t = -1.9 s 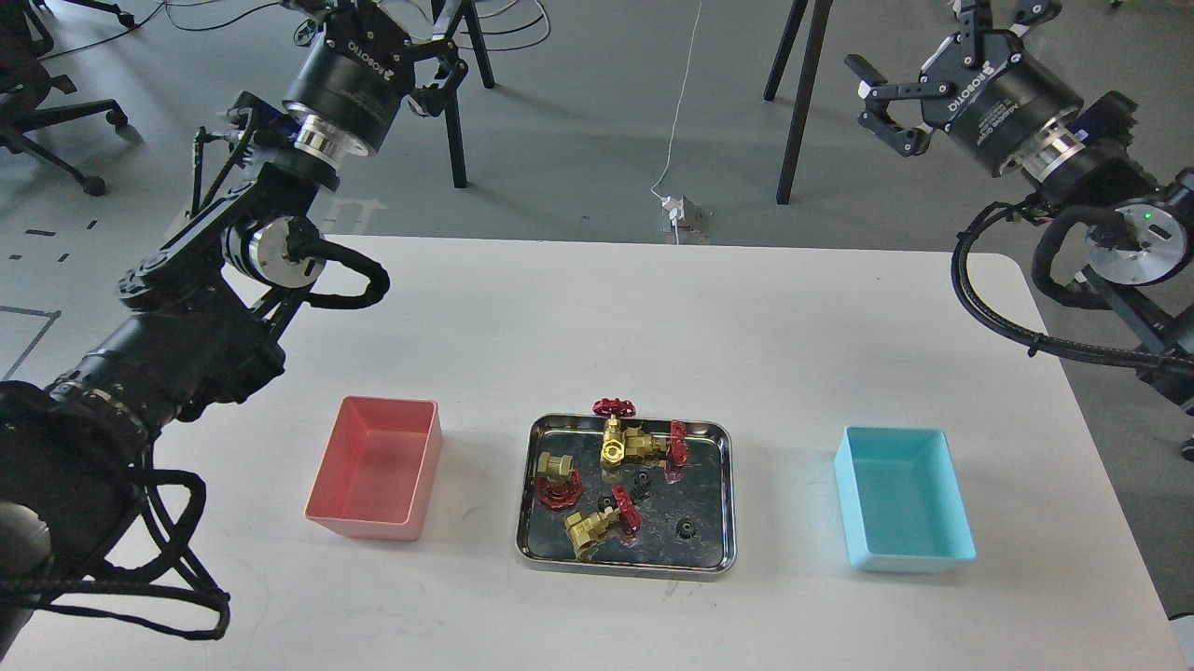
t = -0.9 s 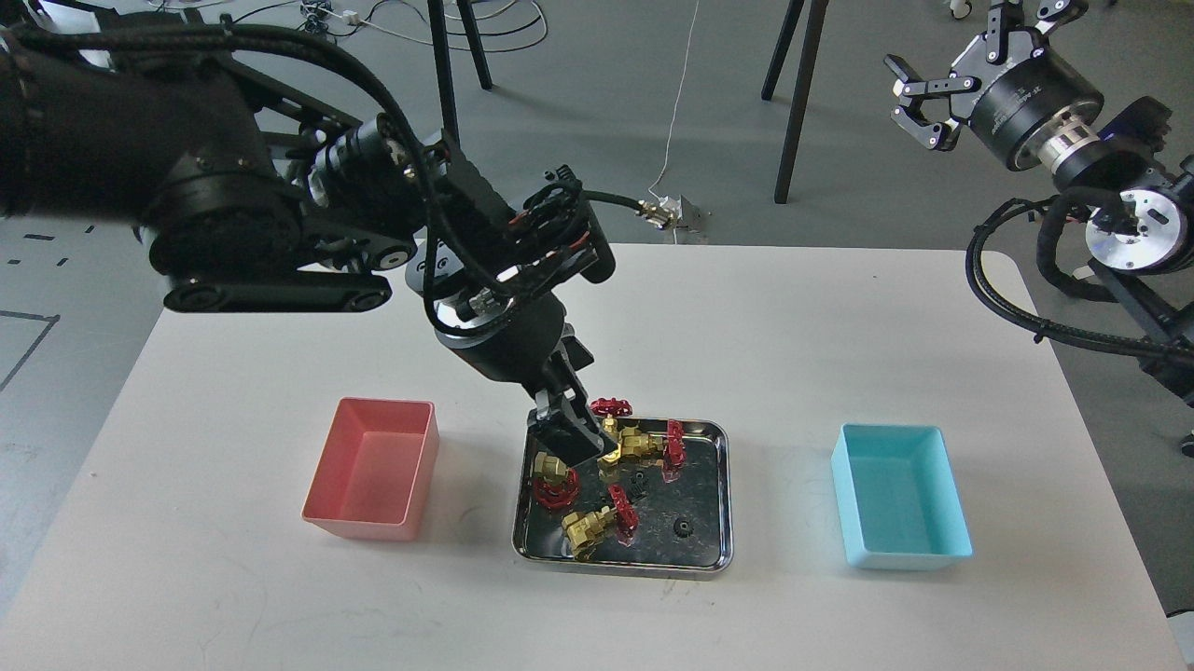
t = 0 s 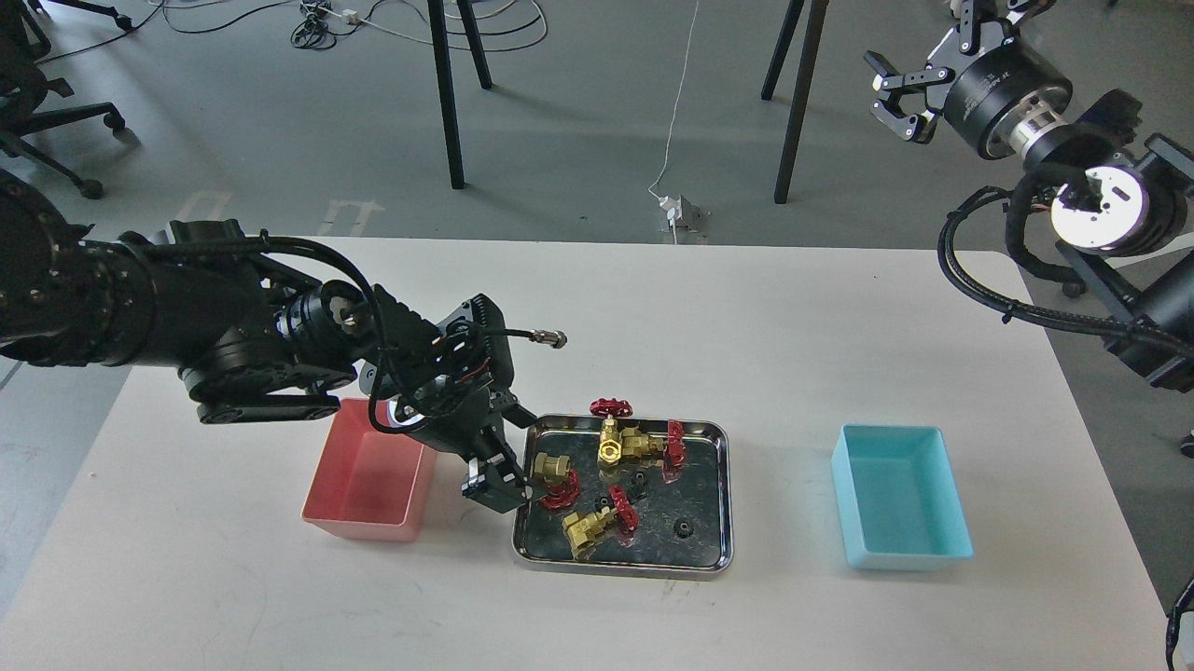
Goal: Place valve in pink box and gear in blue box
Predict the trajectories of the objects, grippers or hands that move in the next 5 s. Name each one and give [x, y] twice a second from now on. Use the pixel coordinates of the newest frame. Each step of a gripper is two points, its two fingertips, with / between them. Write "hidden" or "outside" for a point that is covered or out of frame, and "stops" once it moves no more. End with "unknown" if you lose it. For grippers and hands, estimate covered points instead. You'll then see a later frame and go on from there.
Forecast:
brass valve with red handwheel: [554, 481] [554, 481] [554, 481] [556, 479] [520, 379] [411, 395] [363, 431] [373, 456] stops
robot's left gripper: [534, 489]/[522, 426] [550, 493]/[539, 441] [559, 484]/[553, 452] [563, 466]/[561, 460] [543, 356]/[541, 351] [360, 383]/[357, 378] [362, 421]/[359, 416] [370, 445]/[366, 438] [376, 456]/[361, 431] [389, 442]/[365, 406] [447, 97]/[425, 125]
robot's right gripper: outside/[870, 48] outside/[868, 68] outside/[869, 83] [939, 11]/[873, 97] outside outside outside/[849, 4] outside/[850, 13] outside/[851, 19] outside/[837, 35] [659, 155]/[709, 194]

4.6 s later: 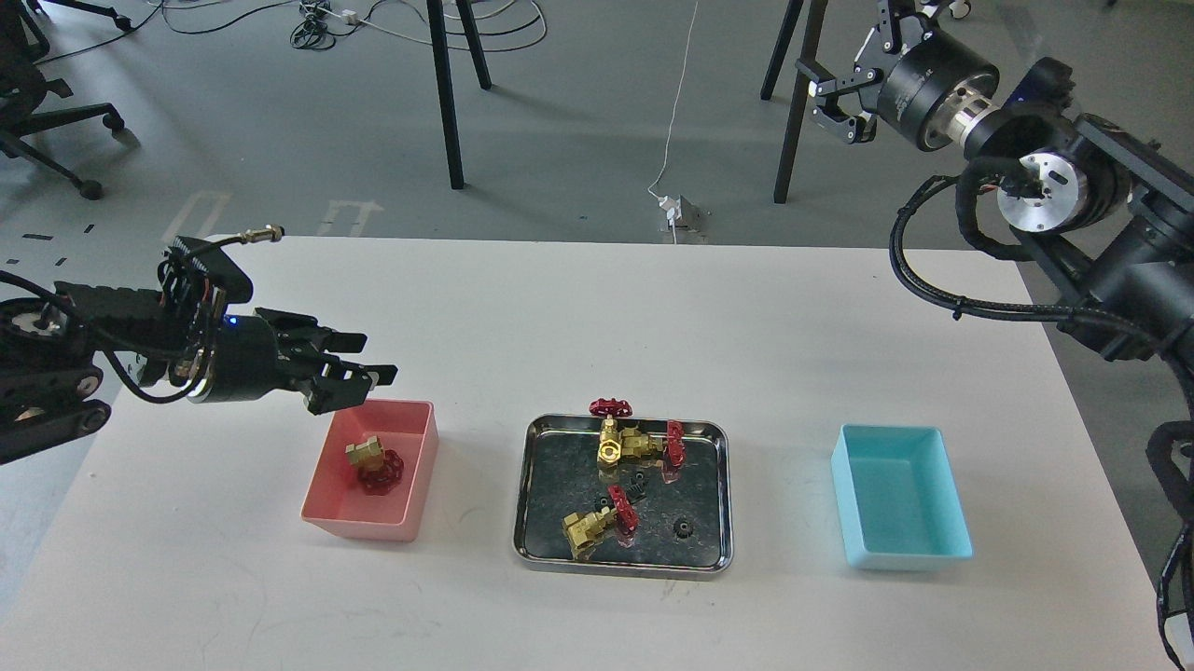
small black gear: [683, 527] [683, 527] hidden [683, 527] [683, 527] hidden hidden hidden [683, 536] [889, 474] [856, 479]
robot's left gripper: [385, 393]/[356, 361] outside/[467, 52] outside/[519, 26] outside/[518, 41] outside/[515, 62] outside/[514, 78] [480, 7]/[515, 85] [484, 11]/[519, 90] [493, 25]/[527, 102] [539, 45]/[569, 119] [532, 67]/[560, 138]
robot's right gripper: outside/[806, 52] [634, 284]/[695, 281] [661, 536]/[683, 491] [687, 528]/[706, 487] [687, 542]/[706, 502] [674, 547]/[693, 508] [667, 541]/[684, 510] [673, 534]/[679, 523] [669, 502]/[674, 493] [895, 486]/[905, 480] [869, 475]/[932, 456]

